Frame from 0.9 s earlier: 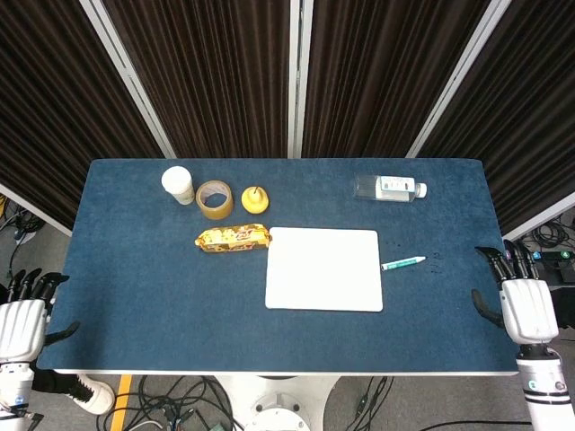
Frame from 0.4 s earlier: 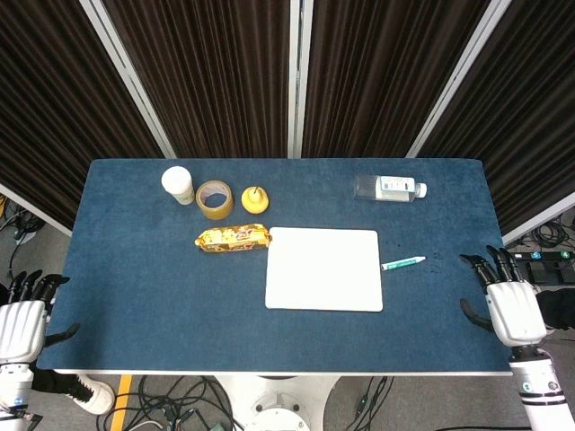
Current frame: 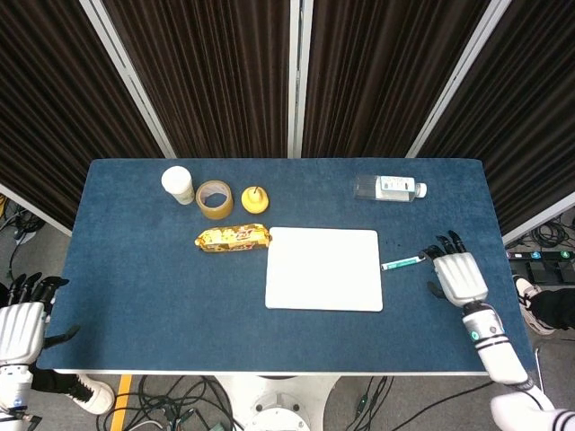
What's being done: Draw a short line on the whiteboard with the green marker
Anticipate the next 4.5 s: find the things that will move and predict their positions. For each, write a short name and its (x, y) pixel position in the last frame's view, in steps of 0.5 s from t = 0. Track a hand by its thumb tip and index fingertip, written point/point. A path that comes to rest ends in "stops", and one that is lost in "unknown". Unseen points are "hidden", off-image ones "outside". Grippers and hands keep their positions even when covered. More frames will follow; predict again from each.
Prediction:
green marker: (403, 263) (403, 263) (402, 263) (356, 263) (316, 259) (301, 259) (310, 260) (350, 256) (390, 256) (411, 260)
right robot hand: (429, 283)/(421, 251) (395, 268)/(385, 246) (390, 266)/(382, 250) (346, 263)/(343, 251) (310, 258)/(309, 249) (297, 258)/(298, 249) (306, 258)/(307, 248) (341, 258)/(339, 248) (377, 262)/(372, 248) (396, 266)/(390, 249)

